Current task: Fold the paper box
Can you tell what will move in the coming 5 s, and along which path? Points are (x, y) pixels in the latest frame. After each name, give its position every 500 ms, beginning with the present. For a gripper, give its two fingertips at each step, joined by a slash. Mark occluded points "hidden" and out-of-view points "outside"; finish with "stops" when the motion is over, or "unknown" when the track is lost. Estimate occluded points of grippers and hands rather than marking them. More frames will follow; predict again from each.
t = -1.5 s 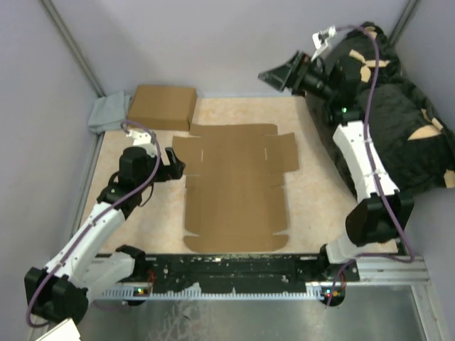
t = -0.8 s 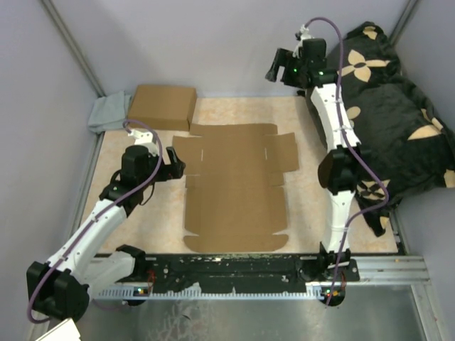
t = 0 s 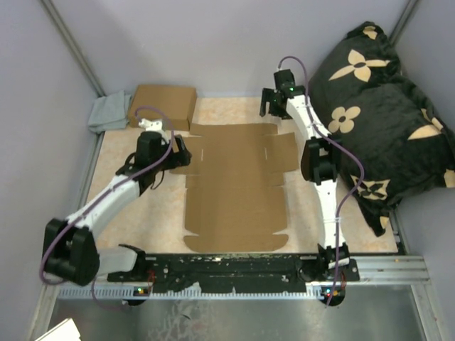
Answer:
flat brown cardboard box blank: (235, 186) (235, 186) (235, 186) (235, 186) (235, 186) (236, 187) (236, 187) (237, 190) (238, 196) stops
robot's left gripper: (169, 159)/(189, 155) (184, 126)/(202, 121) (182, 128)/(199, 124) (183, 127)/(199, 123) (191, 133)/(202, 130) (196, 132)/(203, 129) (198, 132)/(203, 130) (200, 131)/(200, 131) stops
robot's right gripper: (263, 117)/(282, 119) (264, 129)/(283, 131) (265, 133)/(283, 135) (264, 120)/(282, 123) (264, 122)/(282, 125) (264, 128)/(282, 131) (263, 130)/(281, 132) (263, 130)/(281, 133) (264, 124)/(283, 127) (266, 130)/(286, 134) (264, 135)/(283, 138)

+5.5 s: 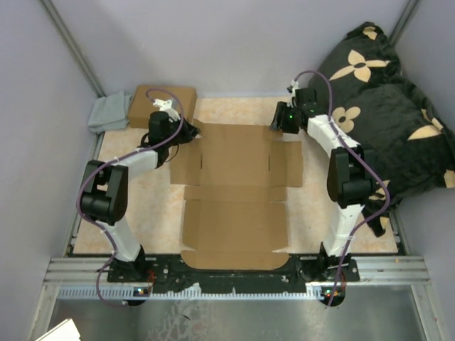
robot's left gripper: (199, 130)/(199, 130) (200, 128)/(200, 128) (205, 130)/(205, 130) (205, 130)/(209, 129) (195, 134)/(205, 132) (192, 129)/(202, 127) (196, 136)/(205, 133) (209, 135)/(216, 133) (214, 130)/(221, 128) (220, 130)/(226, 128) (200, 120)/(207, 117)
robot's right gripper: (271, 129)/(280, 130) (268, 132)/(272, 133) (265, 137)/(270, 137) (262, 135)/(272, 135) (261, 133)/(271, 134) (261, 135)/(271, 135) (261, 135)/(271, 135) (259, 135)/(269, 135) (254, 134)/(265, 135) (253, 140)/(263, 140) (253, 140)/(264, 140)

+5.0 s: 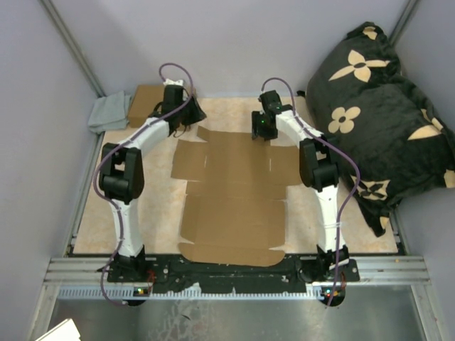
robot's left gripper: (198, 119)/(204, 116) (194, 127)/(200, 124) (197, 132)/(204, 129) (212, 132)/(219, 130) (219, 137)/(225, 135) (212, 134)/(219, 132) (194, 132)/(204, 129) (183, 173)/(193, 170) (182, 178)/(192, 174) stops
robot's right gripper: (253, 140)/(264, 140) (252, 139)/(263, 140) (252, 139)/(263, 140) (252, 139)/(263, 140) (252, 139)/(263, 139) (251, 130)/(262, 130) (265, 146)/(282, 146) (272, 190)/(289, 193) (267, 189)/(281, 191) (272, 189)/(277, 190) (274, 183)/(274, 183)

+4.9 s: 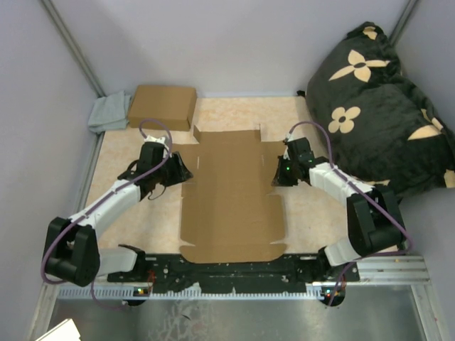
robot's left gripper: (182, 179)/(192, 175) (182, 189)/(192, 186) (187, 184)/(197, 181) (190, 185)/(198, 183) (197, 180)/(205, 178) (207, 183)/(215, 182) (209, 184)/(216, 182) (209, 184)/(217, 182) (203, 168)/(213, 166) (192, 133)/(202, 130) (196, 126)/(204, 124)
robot's right gripper: (274, 183)/(274, 183) (278, 184)/(278, 184) (279, 185)/(279, 185) (279, 184)/(279, 184) (277, 184)/(277, 184) (270, 185)/(275, 185) (254, 183)/(259, 183) (252, 185)/(259, 185) (256, 166)/(271, 166) (263, 137)/(278, 137) (261, 129)/(274, 129)

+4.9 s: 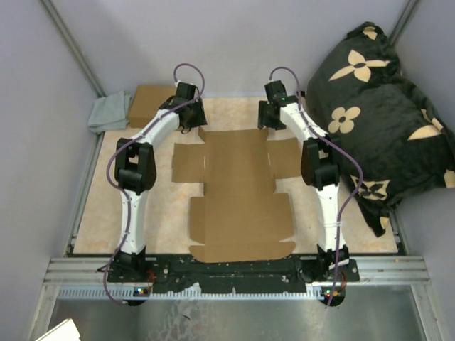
flat brown cardboard box blank: (239, 197) (239, 197) (237, 196) (236, 187) (226, 204) (225, 208) (224, 207) (222, 204) (230, 201) (235, 203) (239, 205)
robot's left gripper: (196, 125)/(205, 123) (200, 127)/(200, 127) (199, 125)/(199, 125) (183, 111)/(192, 110) (191, 113)/(204, 121) (210, 143)/(218, 152) (215, 157)/(220, 163) (208, 151)/(211, 153) (205, 155)/(205, 155) (207, 155)/(207, 155) (217, 152)/(217, 152)
robot's right gripper: (261, 129)/(274, 129) (265, 129)/(268, 129) (265, 132)/(265, 132) (267, 117)/(267, 117) (259, 142)/(259, 142) (258, 147)/(258, 147) (254, 143)/(254, 143) (250, 141)/(263, 133) (271, 118)/(284, 117) (268, 113)/(277, 112) (258, 140)/(264, 138)

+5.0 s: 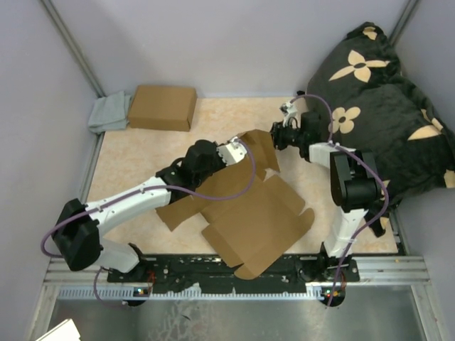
flat brown cardboard box blank: (240, 205) (240, 208) (246, 210) (250, 210) (252, 211) (252, 212) (250, 214) (243, 214) (233, 212) stops
robot's left gripper: (217, 151)/(217, 151) (220, 153)/(220, 153) (221, 157)/(221, 157) (222, 159)/(222, 159) (227, 162)/(227, 162) (226, 164)/(226, 164) (224, 166)/(224, 166) (219, 166)/(219, 166) stops
robot's right gripper: (259, 142)/(264, 140) (262, 151)/(269, 147) (261, 161)/(267, 154) (259, 159)/(264, 152) (268, 160)/(272, 152) (272, 161)/(274, 153) (289, 131)/(290, 127) (275, 113)/(283, 111) (267, 137)/(274, 134) (263, 154)/(268, 149) (261, 161)/(265, 154)

